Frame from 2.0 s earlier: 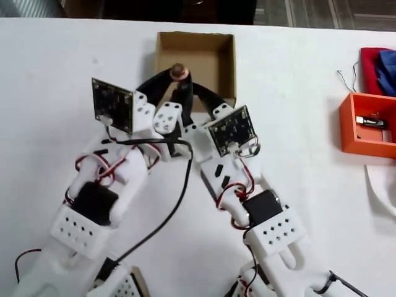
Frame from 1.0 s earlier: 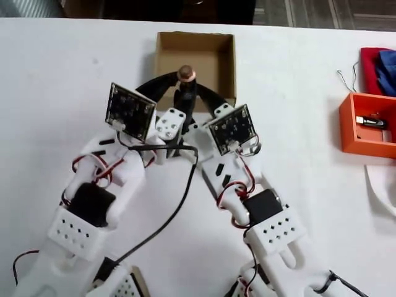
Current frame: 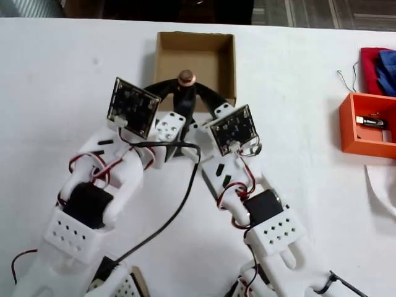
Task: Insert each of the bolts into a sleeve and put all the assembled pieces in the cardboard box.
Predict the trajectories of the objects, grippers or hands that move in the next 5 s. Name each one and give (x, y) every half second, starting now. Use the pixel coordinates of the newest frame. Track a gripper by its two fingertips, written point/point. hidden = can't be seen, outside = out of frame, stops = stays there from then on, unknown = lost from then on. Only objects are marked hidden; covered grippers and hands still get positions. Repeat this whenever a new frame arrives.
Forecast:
copper bolt: (191, 95) (190, 96) (190, 97) (199, 90) (210, 69) (207, 65) (210, 73) (213, 76) (212, 78) (212, 82) hidden
black sleeve: (191, 99) (190, 99) (190, 99) (199, 92) (212, 80) hidden hidden hidden hidden hidden hidden
left gripper: (179, 82)/(192, 85) (171, 77)/(186, 82) (154, 74)/(176, 81) (99, 94)/(126, 99) (48, 136)/(69, 132) (62, 151)/(81, 148) (65, 155)/(86, 152) stops
right gripper: (179, 91)/(197, 86) (179, 91)/(195, 86) (179, 91)/(195, 86) (188, 86)/(204, 80) (202, 69)/(218, 65) (201, 68)/(216, 65) (204, 76)/(218, 73) (206, 80)/(221, 77) (207, 82)/(222, 79) (207, 86)/(223, 83) (206, 87)/(225, 83)

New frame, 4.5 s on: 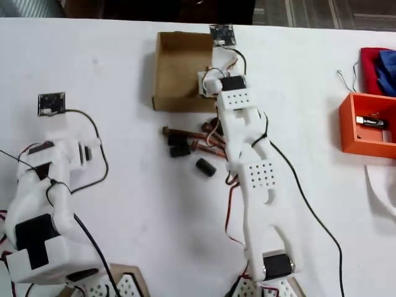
copper bolt: (212, 82) hidden hidden hidden hidden hidden (225, 84) stops
black sleeve: (206, 167) (206, 167) (206, 167) (206, 167) (206, 167) (206, 167) (206, 167) (206, 167) (208, 167) (255, 136) hidden
left gripper: (65, 155)/(87, 152) (65, 155)/(87, 152) (65, 155)/(87, 152) (65, 155)/(87, 152) (65, 155)/(87, 152) (65, 155)/(87, 152) (65, 155)/(87, 152) (65, 155)/(87, 152) (65, 155)/(87, 152) (78, 146)/(99, 149) (136, 136)/(151, 148)
right gripper: (207, 86)/(223, 83) (206, 87)/(225, 83) (206, 87)/(227, 83) (209, 86)/(231, 82) (213, 85)/(236, 80) (217, 83)/(240, 78) (203, 148)/(223, 137) (200, 170)/(218, 158) (202, 170)/(216, 162) (248, 141)/(262, 139) (309, 135)/(323, 140)

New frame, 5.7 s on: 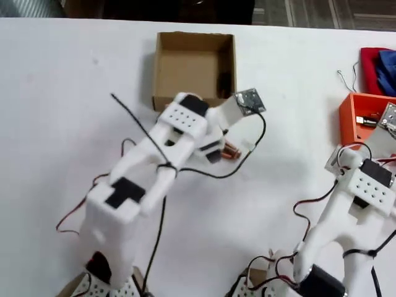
copper bolt: (212, 150) (212, 150) (214, 149) (209, 157) (157, 148) (112, 140) (102, 138) stops
left gripper: (204, 139)/(213, 158) (205, 140)/(211, 158) (207, 141)/(209, 153) (207, 152)/(205, 160) (152, 142)/(152, 151) (105, 134)/(106, 144) (95, 134)/(98, 145) (91, 128)/(95, 141) (92, 121)/(102, 135) (105, 119)/(125, 120) (95, 133)/(109, 120)

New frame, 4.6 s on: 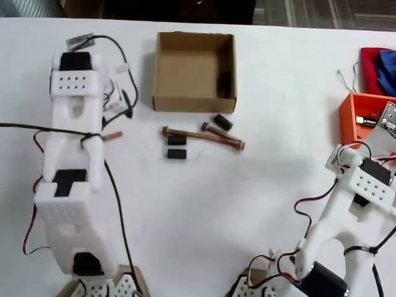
copper bolt: (103, 140) (103, 140) (103, 140) (105, 141) (109, 131) (111, 129) (112, 137) (113, 142) (115, 142) (113, 138) (98, 129)
left gripper: (108, 118)/(129, 115) (92, 137)/(104, 121) (90, 150)/(97, 134) (91, 148)/(95, 136) (97, 130)/(104, 122) (105, 120)/(115, 120) (107, 129)/(118, 132) (106, 134)/(121, 140) (110, 134)/(122, 138) (109, 128)/(119, 131) (95, 117)/(105, 120)
right gripper: (337, 161)/(350, 168) (337, 161)/(350, 168) (337, 161)/(350, 168) (337, 161)/(350, 168) (337, 161)/(350, 168) (337, 161)/(350, 168) (337, 161)/(350, 168) (337, 161)/(350, 168) (337, 161)/(350, 168) (336, 161)/(349, 168) (324, 149)/(338, 154)

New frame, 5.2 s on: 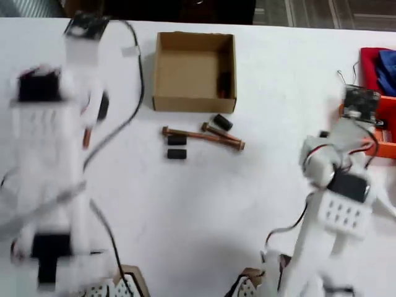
black sleeve: (324, 137) (260, 121) (265, 126) (244, 131) (230, 131) (228, 131) (244, 134) (245, 131) (244, 132) (248, 131) (255, 130)
copper bolt: (89, 126) (79, 145) (74, 136) (84, 120) (122, 102) (181, 100) (232, 110) (236, 108) (242, 108) (246, 108) (249, 106)
left gripper: (87, 113)/(97, 115) (71, 135)/(85, 135) (65, 129)/(78, 125) (68, 116)/(83, 110) (104, 97)/(121, 91) (166, 88)/(182, 85) (218, 86)/(234, 88) (225, 81)/(241, 85) (235, 81)/(251, 86) (240, 84)/(256, 88) (242, 84)/(257, 88)
right gripper: (316, 141)/(331, 145) (250, 123)/(268, 121) (255, 127)/(273, 125) (234, 131)/(252, 128) (221, 131)/(238, 127) (218, 131)/(234, 125) (233, 134)/(250, 126) (235, 135)/(253, 126) (235, 136)/(252, 130) (238, 135)/(255, 131) (243, 133)/(262, 129)

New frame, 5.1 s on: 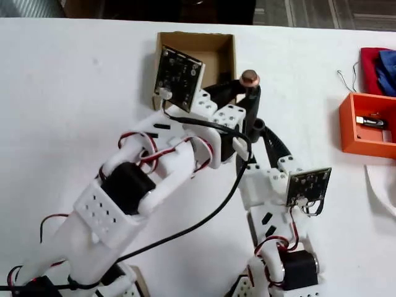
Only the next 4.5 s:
black sleeve: (256, 129) (255, 130) (255, 130) (258, 130) (259, 130) (259, 131) (258, 133) (255, 134) (255, 107) (246, 73)
copper bolt: (250, 106) (250, 106) (252, 107) (258, 110) (260, 116) (258, 129) (256, 138) (254, 138) (255, 109) (246, 73)
left gripper: (242, 84)/(257, 88) (242, 84)/(257, 88) (244, 85)/(259, 90) (252, 89)/(266, 94) (255, 97)/(268, 103) (252, 116)/(265, 123) (241, 117)/(267, 132) (156, 83)/(176, 96) (74, 156)/(88, 154) (69, 197)/(86, 194)
right gripper: (244, 133)/(264, 128) (244, 133)/(263, 127) (244, 133)/(263, 127) (247, 133)/(266, 128) (249, 133)/(267, 128) (249, 133)/(268, 128) (248, 134)/(267, 129) (245, 133)/(265, 131) (244, 103)/(265, 104) (237, 72)/(255, 71)

